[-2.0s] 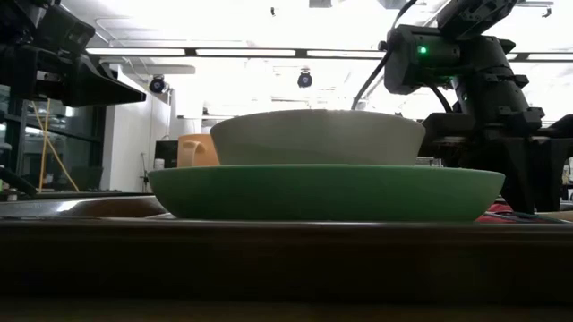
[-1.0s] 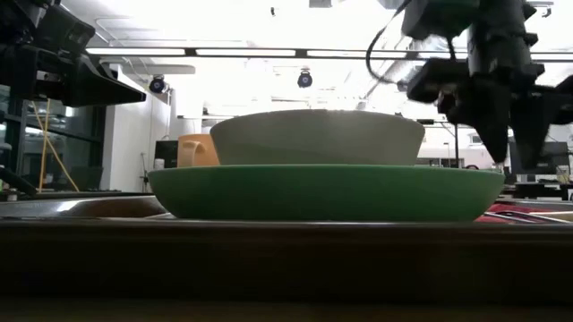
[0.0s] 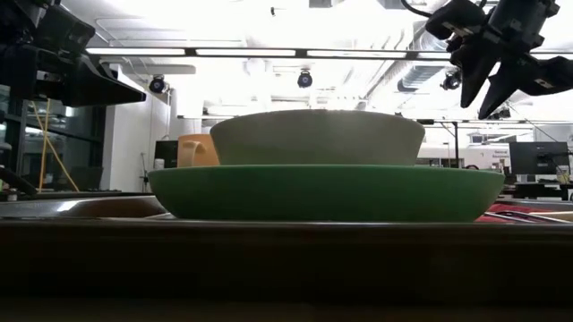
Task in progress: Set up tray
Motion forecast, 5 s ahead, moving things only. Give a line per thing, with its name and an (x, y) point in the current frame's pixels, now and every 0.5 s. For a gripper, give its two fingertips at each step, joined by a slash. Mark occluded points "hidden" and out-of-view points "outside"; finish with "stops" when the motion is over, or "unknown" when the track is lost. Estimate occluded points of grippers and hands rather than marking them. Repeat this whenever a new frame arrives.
robot's left gripper: (144, 98)/(139, 98) (144, 92)/(139, 92) (140, 86)/(133, 85) (140, 85)/(133, 84) (140, 84)/(133, 83) (141, 77)/(134, 76) (141, 77)/(135, 76) (141, 77)/(135, 76) (141, 77)/(134, 76) (139, 76)/(132, 75) (138, 72)/(130, 72)
robot's right gripper: (465, 109)/(477, 116) (455, 104)/(463, 110) (438, 67)/(443, 76) (453, 46)/(455, 56) (479, 40)/(480, 50) (495, 34)/(495, 45) (495, 37)/(494, 47) (492, 49)/(490, 60) (476, 69)/(474, 81) (470, 80)/(465, 91) (465, 89)/(460, 100)

